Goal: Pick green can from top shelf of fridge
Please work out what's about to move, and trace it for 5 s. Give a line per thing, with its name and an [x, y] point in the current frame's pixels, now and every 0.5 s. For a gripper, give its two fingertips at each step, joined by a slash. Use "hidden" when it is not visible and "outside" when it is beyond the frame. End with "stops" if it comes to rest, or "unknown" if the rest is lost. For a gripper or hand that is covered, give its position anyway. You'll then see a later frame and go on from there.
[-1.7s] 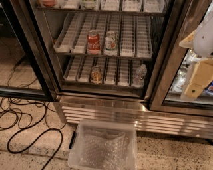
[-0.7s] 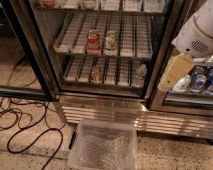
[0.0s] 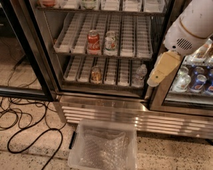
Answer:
robot gripper: [152, 86]/[149, 82] [136, 82]/[134, 79] [126, 76]/[124, 72] [118, 68]/[117, 64] [111, 60]/[110, 56] [94, 48]/[94, 44] [90, 43]/[91, 40] [89, 40]/[90, 36] [84, 35]/[85, 31] [77, 23]/[79, 20] [75, 13]/[78, 11]

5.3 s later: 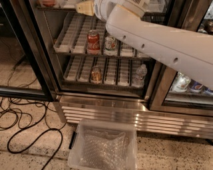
robot gripper: [76, 8]/[79, 6] [74, 4]/[78, 3] [71, 0]/[76, 0] outside outside outside outside outside outside outside outside

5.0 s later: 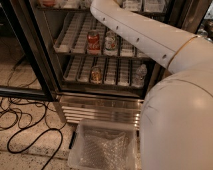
green can: [89, 2] [89, 1] [90, 0] [93, 0] [95, 0] hidden [96, 0] [94, 12] [93, 23] [92, 29] [88, 45]
robot gripper: outside outside outside outside outside outside outside outside [82, 16]/[101, 16] [82, 20]/[101, 22] [78, 36]/[97, 38]

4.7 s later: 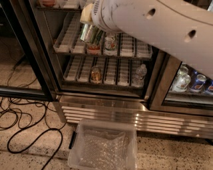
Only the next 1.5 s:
green can: [92, 31] [86, 52] [84, 59] [93, 70]
robot gripper: [82, 22]/[101, 24] [75, 42]/[95, 45] [74, 49]/[93, 52] [85, 58]/[102, 65]

